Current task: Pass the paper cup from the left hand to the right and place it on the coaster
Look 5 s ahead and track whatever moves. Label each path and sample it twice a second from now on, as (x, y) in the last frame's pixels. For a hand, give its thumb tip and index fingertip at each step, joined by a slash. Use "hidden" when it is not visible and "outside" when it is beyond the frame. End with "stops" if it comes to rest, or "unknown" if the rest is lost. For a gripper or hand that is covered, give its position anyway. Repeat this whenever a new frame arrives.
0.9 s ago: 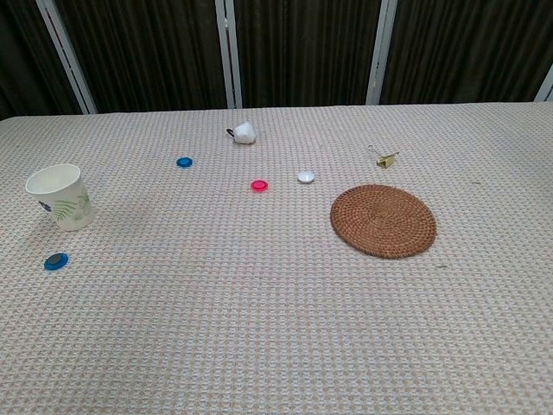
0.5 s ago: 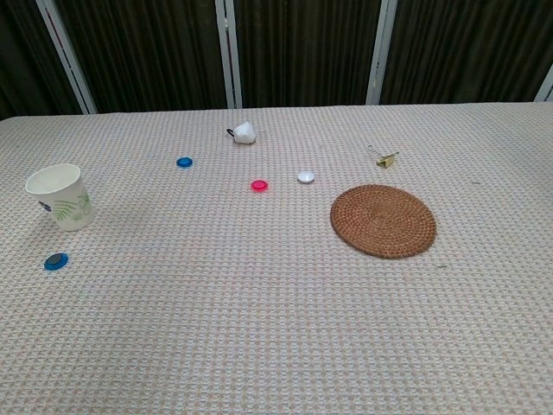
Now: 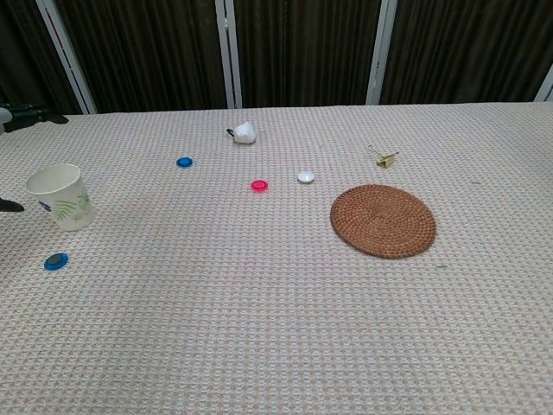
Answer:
white paper cup with floral print: (63, 197) (64, 198) (96, 182) (181, 208) (221, 217) (226, 218) (226, 218) (226, 218) (226, 218) (226, 218) (297, 159)
left robot hand: (23, 208)/(67, 121) (45, 208)/(67, 156) (86, 194)/(96, 154) (169, 219)/(184, 177) (190, 217)/(230, 135) (49, 146)/(72, 33) outside outside outside outside outside
right robot hand: outside outside outside outside outside outside (508, 214)/(435, 110) (360, 230)/(288, 141) (254, 239)/(193, 164) (240, 221)/(213, 185) (311, 161)/(289, 124)

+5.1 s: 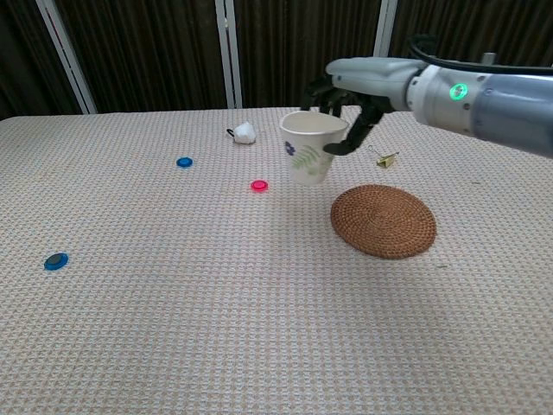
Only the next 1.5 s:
white paper cup with floral print: (311, 147) (400, 190) (404, 192) (406, 193)
right robot hand: (325, 149)/(304, 112) (415, 190)/(390, 157) (416, 205)/(375, 124) (487, 160)/(450, 52)

